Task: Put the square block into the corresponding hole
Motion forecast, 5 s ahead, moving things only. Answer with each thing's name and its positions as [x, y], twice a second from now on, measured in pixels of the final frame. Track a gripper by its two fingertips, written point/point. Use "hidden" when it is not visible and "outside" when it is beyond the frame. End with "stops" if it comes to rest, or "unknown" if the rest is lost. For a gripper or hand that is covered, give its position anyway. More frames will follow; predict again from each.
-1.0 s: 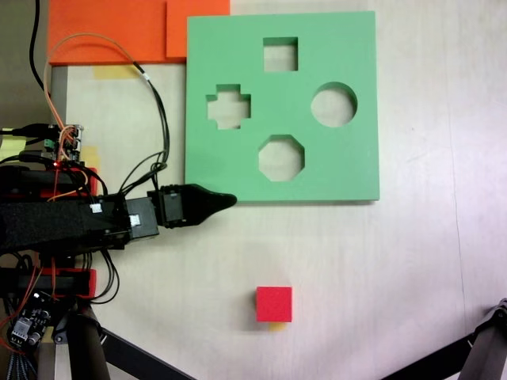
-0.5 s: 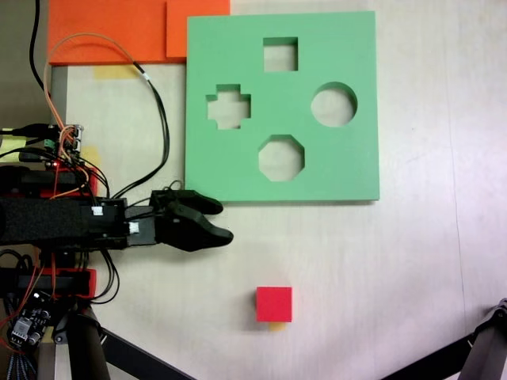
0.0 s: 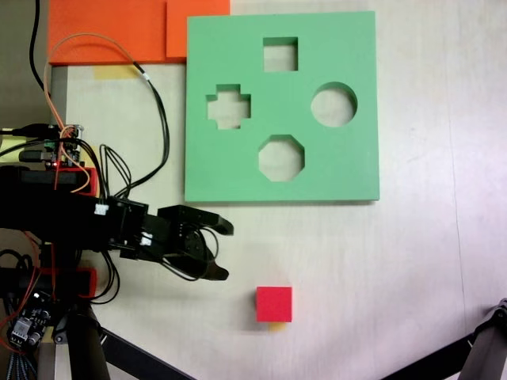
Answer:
red square block: [274, 304] [274, 304] [274, 304] [274, 304] [274, 304] [276, 295] [272, 250] [277, 92] [272, 51] [280, 47] [280, 45]
gripper: [231, 272]/[233, 242] [222, 320]/[225, 292] [248, 358]/[247, 314] [276, 337]/[273, 289] [270, 337]/[268, 291] [272, 325]/[271, 293] [259, 294]/[262, 263] [265, 96]/[265, 65] [265, 78]/[266, 49] [276, 70]/[276, 42] [279, 68]/[278, 40]

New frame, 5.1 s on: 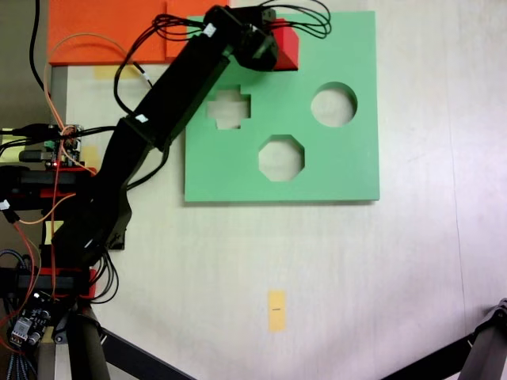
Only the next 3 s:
gripper: [277, 67]/[276, 39] [277, 74]/[276, 47] [291, 77]/[268, 32] [290, 189]/[240, 189] [245, 225]/[209, 227] [236, 229]/[209, 233] [227, 231]/[210, 233]

